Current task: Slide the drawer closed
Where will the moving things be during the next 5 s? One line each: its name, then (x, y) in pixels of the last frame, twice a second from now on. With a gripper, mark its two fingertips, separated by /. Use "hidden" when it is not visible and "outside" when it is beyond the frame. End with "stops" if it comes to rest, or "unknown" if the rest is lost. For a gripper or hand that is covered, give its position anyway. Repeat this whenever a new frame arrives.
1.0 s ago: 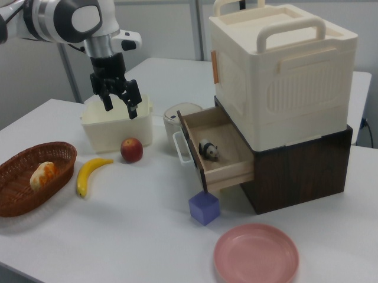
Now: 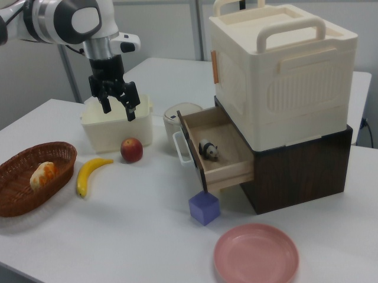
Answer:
wooden drawer with white handle: (217, 147) (217, 147) (217, 147) (217, 147) (217, 147) (219, 147) (222, 146) (225, 146) (234, 143) (243, 141) (248, 140)
toy panda: (209, 150) (209, 150) (209, 150) (209, 150) (209, 150) (211, 149) (213, 149) (216, 148) (226, 146) (235, 143) (241, 141)
gripper: (131, 119)/(109, 112) (122, 132)/(118, 131) (131, 135)/(130, 135) (157, 150)/(157, 150) (164, 153)/(164, 153) (171, 146)/(171, 146) (172, 145)/(172, 145) (178, 145)/(178, 145) (191, 148)/(191, 148) (200, 142)/(200, 142) (204, 138)/(204, 138)

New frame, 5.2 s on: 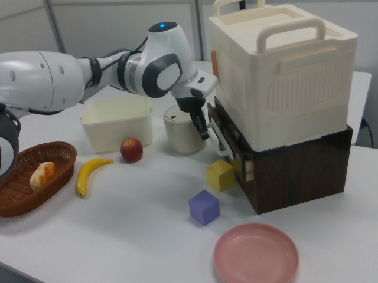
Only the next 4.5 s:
wooden drawer with white handle: (250, 139) (255, 138) (259, 137) stops
gripper: (206, 138)/(205, 137) (213, 135)/(213, 135) (216, 132)/(216, 132) (205, 137)/(205, 137) (181, 122)/(181, 122) (147, 115)/(147, 115) (129, 111)/(129, 110) (126, 122)/(116, 119) (127, 118)/(101, 112) (128, 113)/(103, 104)

